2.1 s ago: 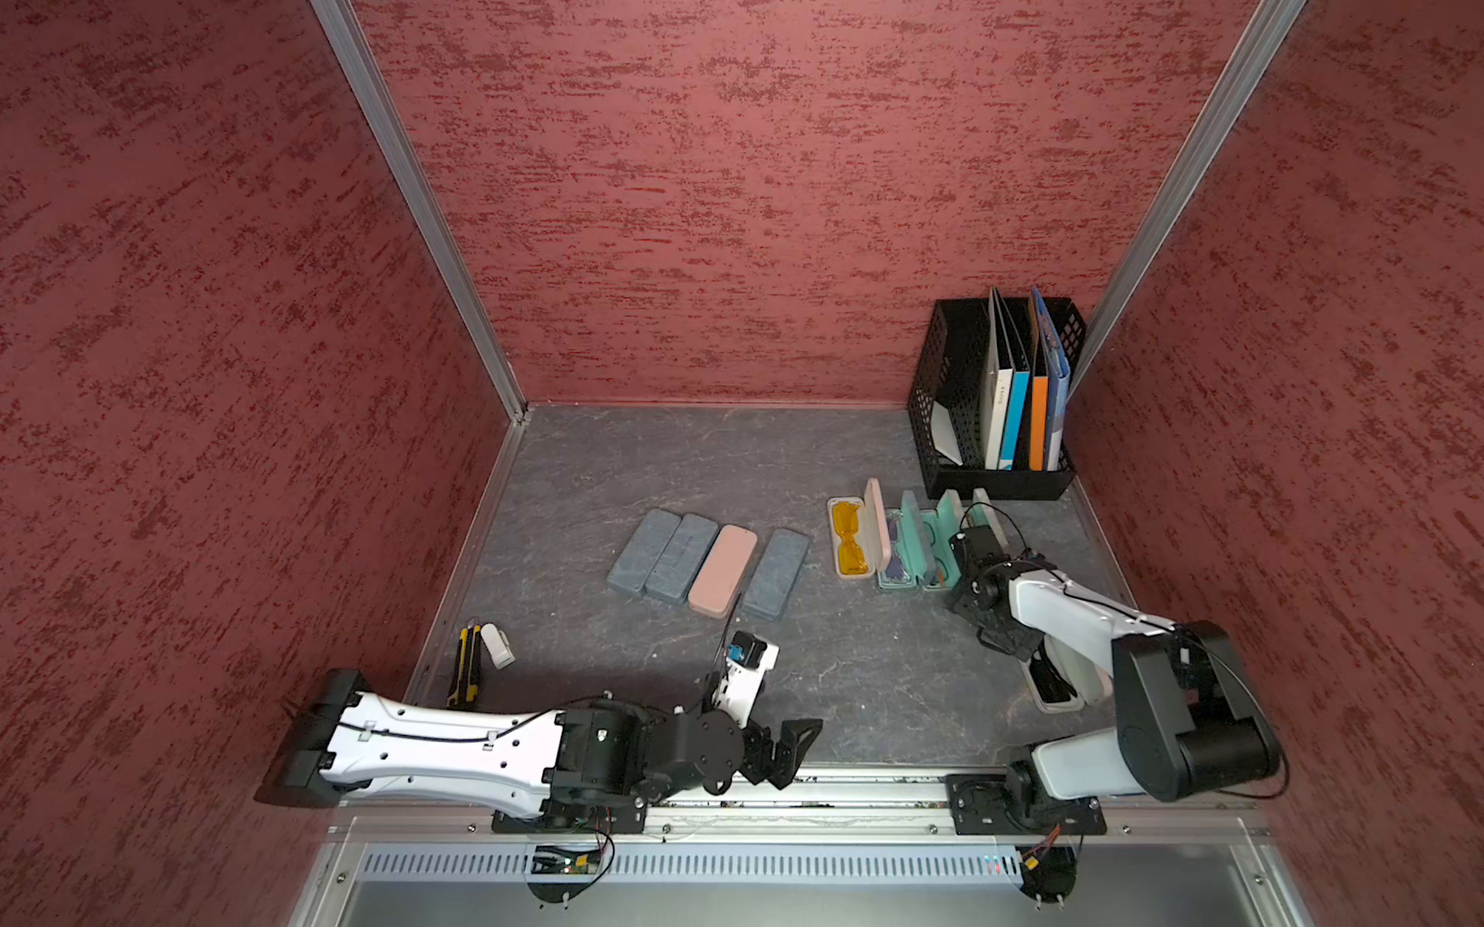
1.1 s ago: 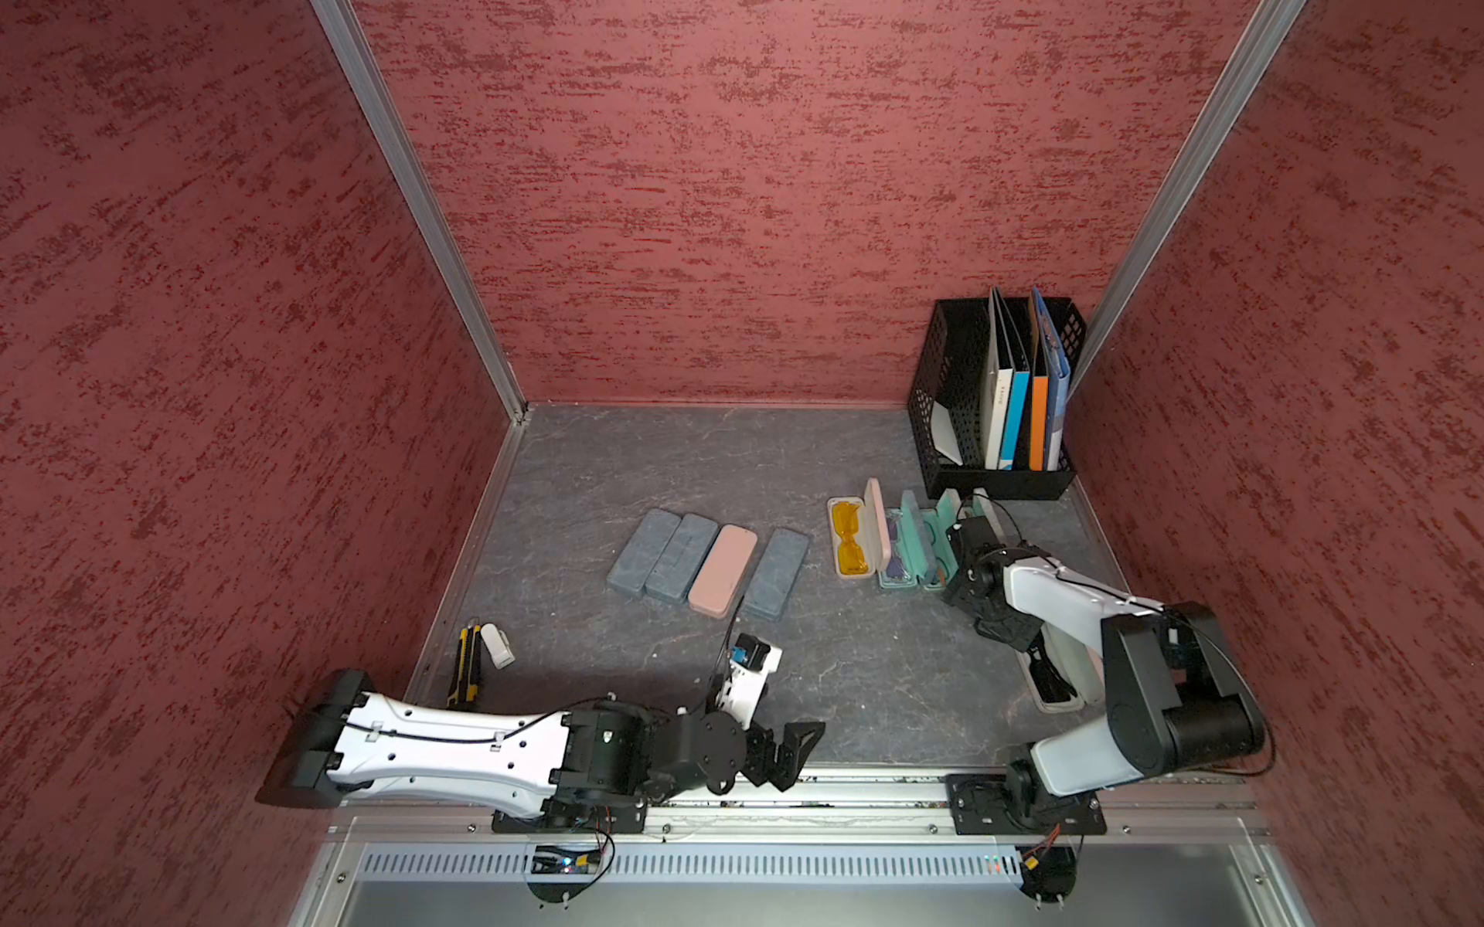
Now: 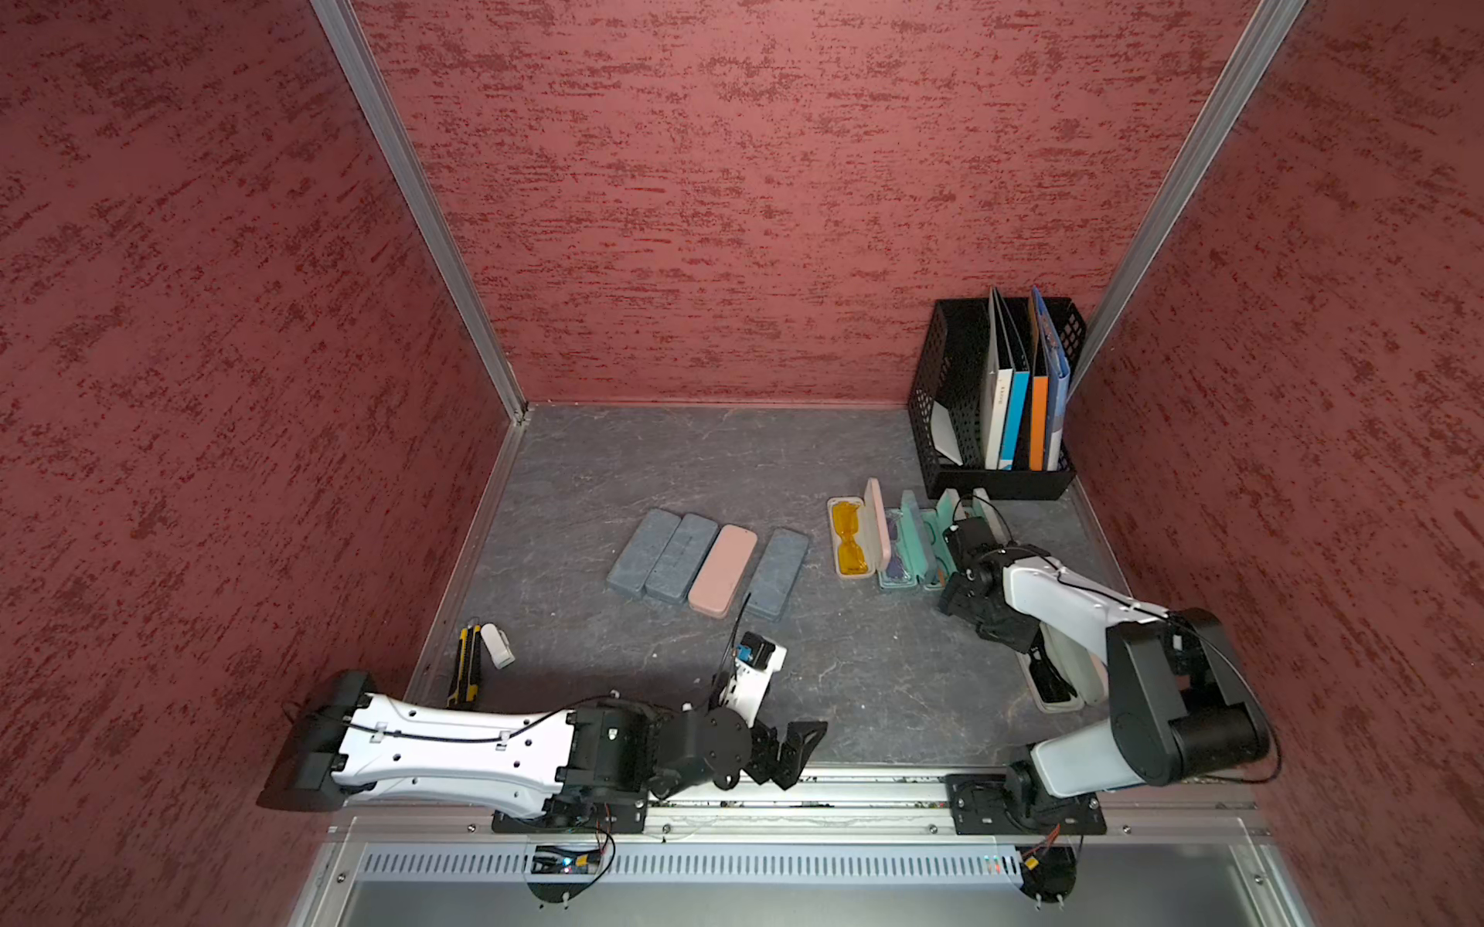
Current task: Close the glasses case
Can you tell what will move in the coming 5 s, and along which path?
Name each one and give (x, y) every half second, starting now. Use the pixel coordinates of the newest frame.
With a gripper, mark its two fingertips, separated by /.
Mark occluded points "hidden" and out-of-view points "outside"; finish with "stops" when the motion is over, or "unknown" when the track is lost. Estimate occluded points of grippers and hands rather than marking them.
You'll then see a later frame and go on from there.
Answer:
pink glasses case with black sunglasses: (1060, 660) (1060, 660) (1060, 660) (1060, 660) (1060, 660) (1054, 659) (1016, 654) (964, 660) (948, 660) stops
gray glasses case with red glasses: (983, 538) (983, 538) (983, 538) (983, 538) (983, 538) (982, 538) (974, 543) (970, 561) stops
open pink case with yellow glasses: (858, 533) (858, 533) (858, 533) (858, 533) (858, 533) (857, 532) (846, 523) (830, 505) stops
open blue case with purple glasses: (900, 545) (900, 545) (900, 545) (900, 545) (900, 545) (898, 544) (883, 539) (860, 528) stops
open mint-lined case with thin-framed glasses: (937, 545) (937, 545) (944, 545) (944, 545) (944, 545) (941, 545) (924, 546) (899, 542) stops
robot's left gripper: (772, 689)/(825, 728) (773, 690)/(825, 729) (766, 678)/(818, 712) (761, 678)/(812, 709) (760, 681)/(810, 712) (754, 680)/(803, 712) (753, 681)/(801, 713) (754, 684)/(803, 717) (772, 697)/(822, 730) (835, 716)/(880, 741) (853, 712)/(883, 725)
robot's right gripper: (961, 608)/(1016, 636) (938, 595)/(993, 622) (994, 605)/(1008, 610) (1021, 632)/(1022, 633) (1026, 619)/(1026, 619) (1012, 624)/(1013, 624) (962, 629)/(963, 630) (909, 636)/(909, 636) (888, 617)/(916, 632) (955, 607)/(996, 635) (936, 634)/(977, 661)

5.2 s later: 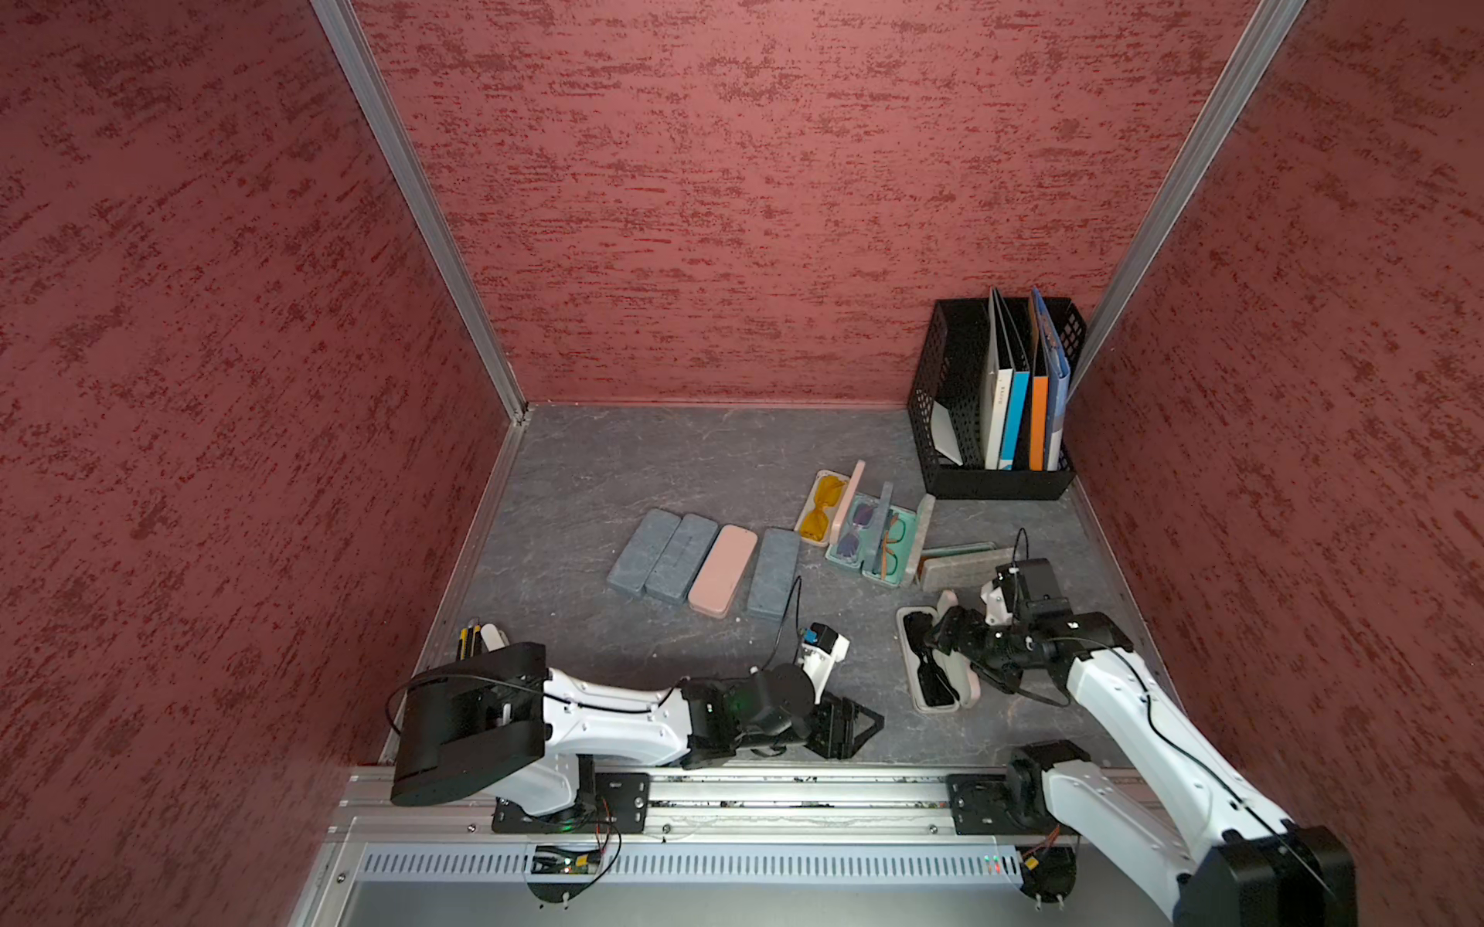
pink glasses case with black sunglasses: (939, 656) (925, 651) (918, 649) (913, 647) (913, 647) (915, 647) (916, 647) (913, 644) (908, 655) (904, 679) (909, 686)
robot's left gripper: (853, 710)/(882, 723) (837, 693)/(866, 703) (797, 676)/(825, 684) (791, 683)/(820, 690) (822, 675)/(854, 683) (853, 648)/(873, 650) (863, 655)/(874, 656) (871, 658)/(878, 659) (855, 657)/(870, 659) (841, 645)/(878, 652) (869, 655)/(922, 693)
robot's right gripper: (928, 639)/(968, 665) (907, 652)/(946, 671) (908, 664)/(939, 674) (903, 681)/(928, 685) (898, 680)/(937, 686) (937, 632)/(959, 642) (936, 647)/(950, 654) (920, 638)/(928, 642) (904, 634)/(921, 644) (915, 617)/(951, 634) (935, 606)/(982, 632)

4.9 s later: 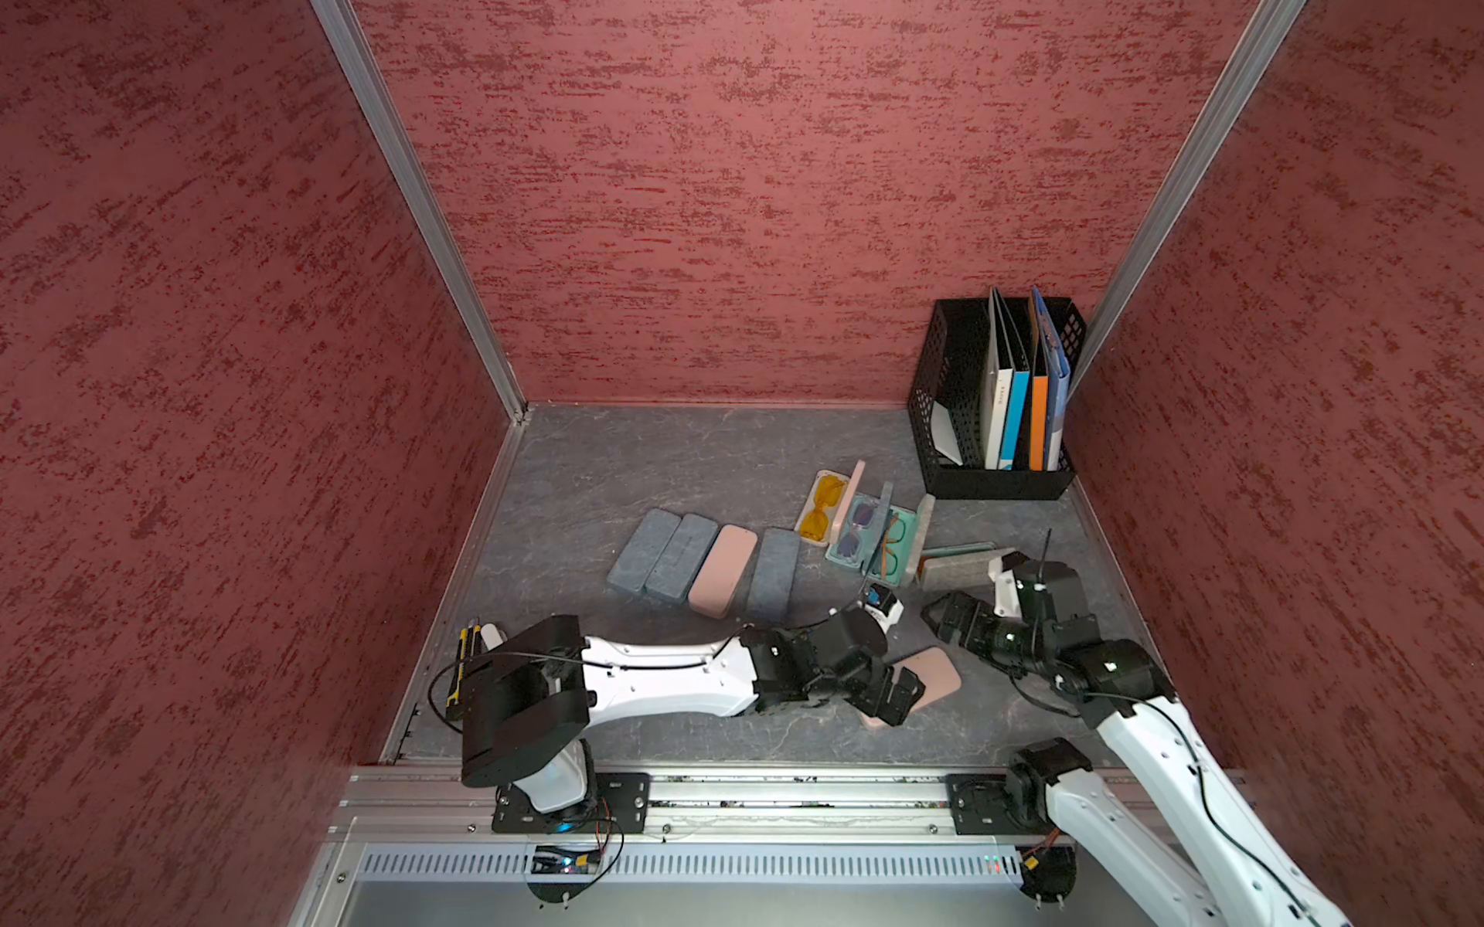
pink glasses case with black sunglasses: (909, 686) (909, 689) (884, 671) (843, 638) (802, 605) (785, 578) (778, 571) stops
closed blue-gray glasses case: (772, 572) (772, 572) (771, 568) (769, 561) (768, 554) (755, 535) (744, 531) stops
closed pink glasses case: (723, 570) (723, 570) (723, 569) (722, 566) (721, 563) (708, 556) stops
robot's left gripper: (866, 657)/(920, 689) (872, 675)/(915, 729) (867, 661)/(907, 712) (789, 640)/(829, 658) (782, 609)/(824, 616) (761, 586)/(801, 587) (747, 578)/(794, 576) (753, 575)/(809, 576) (774, 605)/(830, 619) (796, 662)/(851, 694) (788, 681)/(843, 713)
robot's right gripper: (924, 614)/(972, 638) (969, 578)/(1019, 607) (964, 592)/(1014, 618) (956, 597)/(1006, 622) (951, 605)/(1000, 627) (945, 607)/(993, 627) (940, 609)/(988, 628) (935, 609)/(981, 628) (901, 601)/(947, 619) (940, 560)/(991, 589) (951, 557)/(999, 590)

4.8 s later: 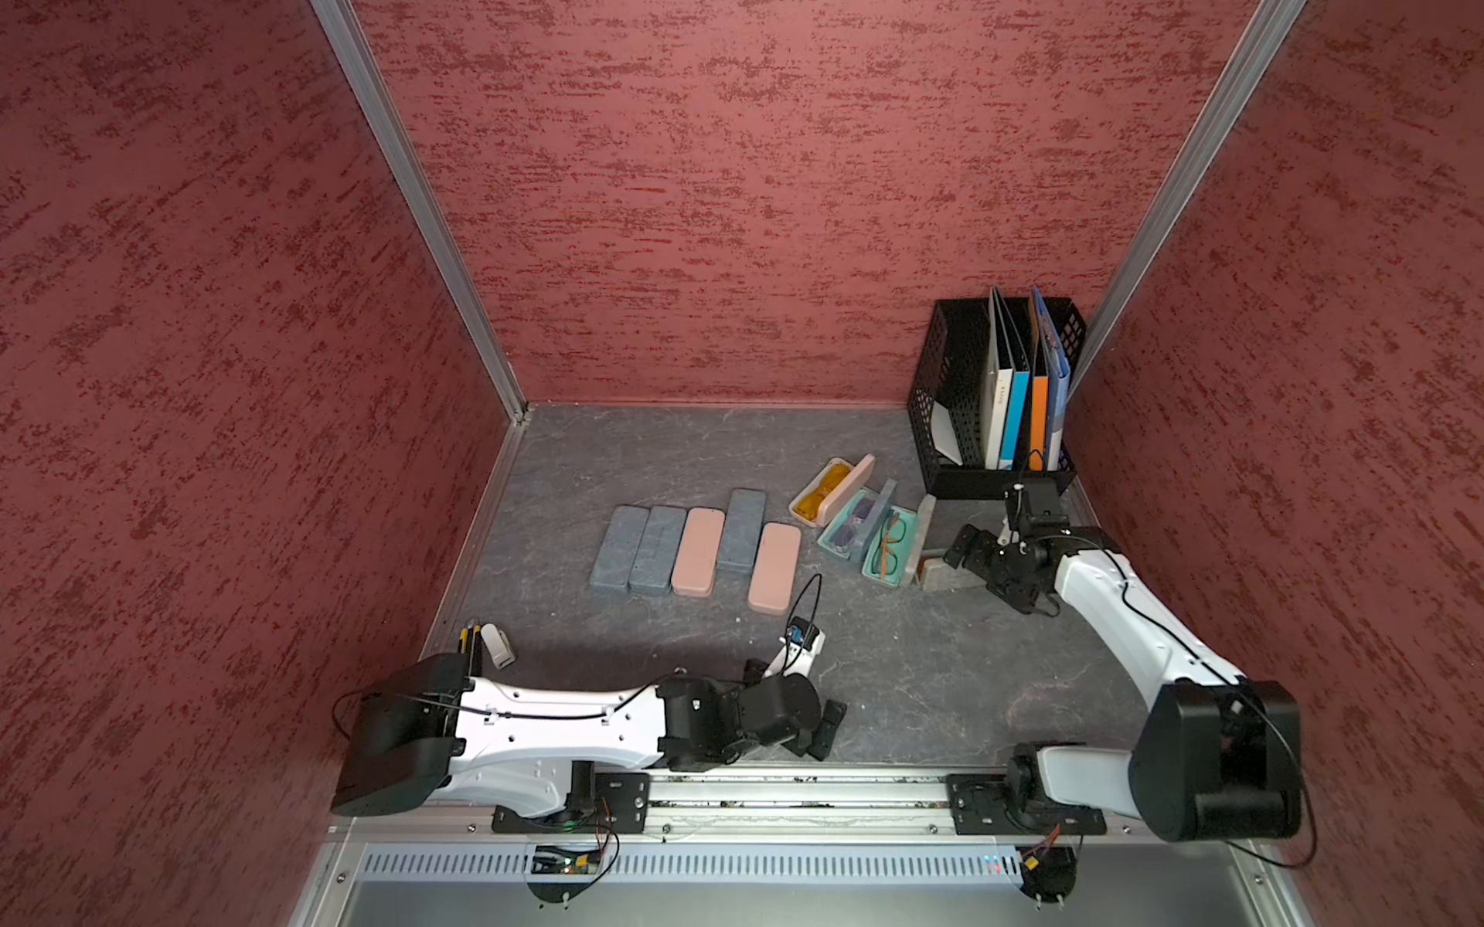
gray glasses case with red glasses: (969, 565) (969, 566) (966, 571) (962, 574) (958, 576) (952, 576) (948, 575) (948, 576) (950, 583) (941, 595) (928, 605)
robot's left gripper: (789, 678)/(844, 710) (776, 682)/(831, 713) (768, 683)/(823, 713) stops
robot's right gripper: (949, 557)/(997, 589) (950, 552)/(997, 583) (960, 561)/(999, 580) (976, 576)/(1002, 586) (986, 583)/(998, 587) (986, 581)/(1001, 586) (966, 549)/(1007, 564) (961, 569)/(987, 578) (970, 583)/(980, 584) (975, 591)/(985, 592) (971, 602)/(982, 602)

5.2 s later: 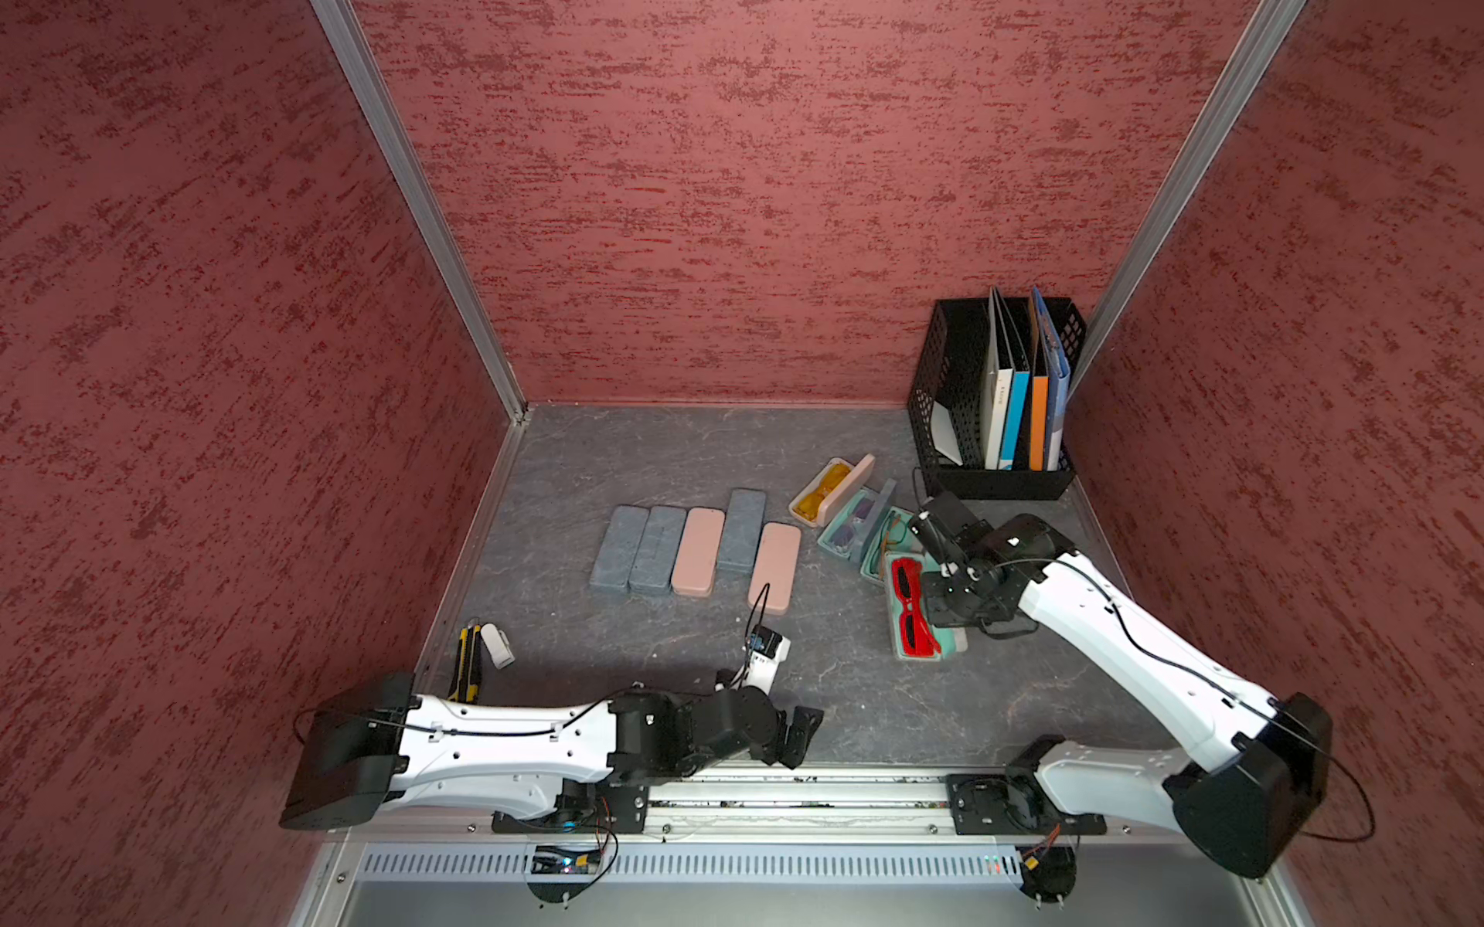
gray glasses case with red glasses: (923, 610) (889, 643) (883, 653) stops
robot's left gripper: (766, 687)/(821, 717) (757, 690)/(809, 714) (775, 689)/(826, 709) (805, 673)/(837, 676) (824, 666)/(846, 666) (826, 666)/(840, 666) (831, 667)/(843, 667) (839, 667)/(850, 667) (842, 670)/(853, 670) stops
robot's right gripper: (949, 609)/(959, 609) (910, 654)/(920, 653) (879, 647)/(920, 646) (899, 632)/(940, 640) (898, 633)/(921, 641) (903, 637)/(915, 641) (904, 641)/(914, 644) (901, 641)/(908, 643) stops

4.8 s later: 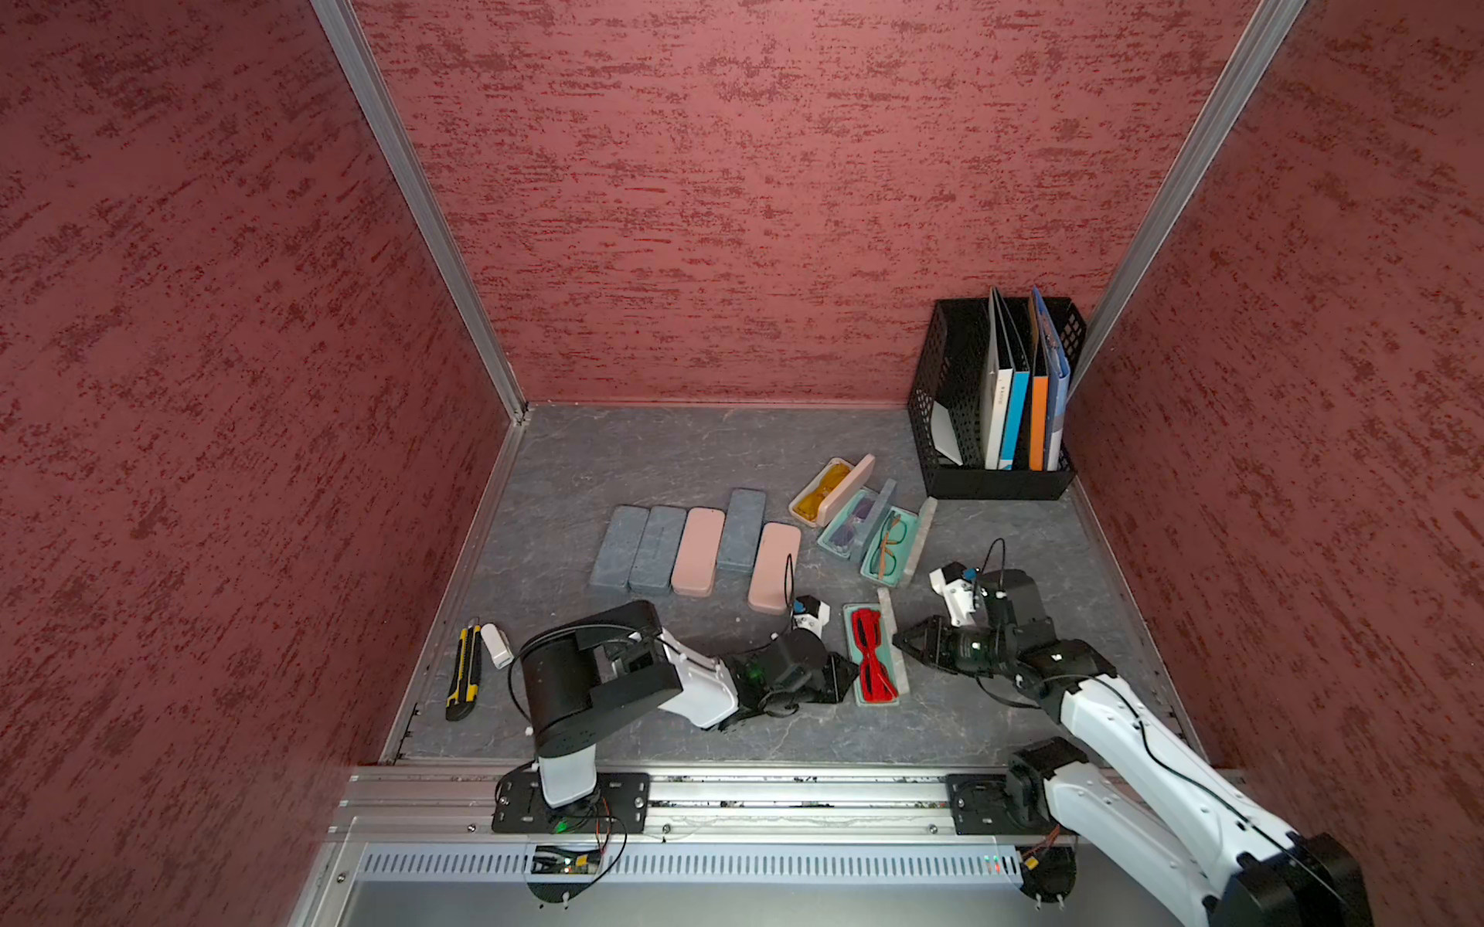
gray glasses case with red glasses: (876, 651) (872, 651) (868, 652) (861, 653) (857, 655) (855, 654) (851, 651) (837, 635) (832, 637) (830, 637) (817, 639)
robot's left gripper: (848, 671)/(858, 671) (851, 671)/(861, 671) (853, 670)/(863, 670) (840, 669)/(851, 669) (824, 657)/(844, 657) (806, 647)/(846, 651) (822, 657)/(869, 672) (799, 660)/(842, 672) (775, 660)/(833, 679) (794, 643)/(847, 672) (795, 664)/(839, 687)
robot's right gripper: (895, 640)/(901, 642) (891, 641)/(897, 643) (878, 644)/(885, 645) (879, 656)/(887, 657) (877, 657)/(890, 658) (871, 657)/(886, 659) (866, 650)/(882, 652) (871, 630)/(891, 632) (873, 632)/(902, 635) (892, 611)/(933, 613) (890, 616)/(934, 619)

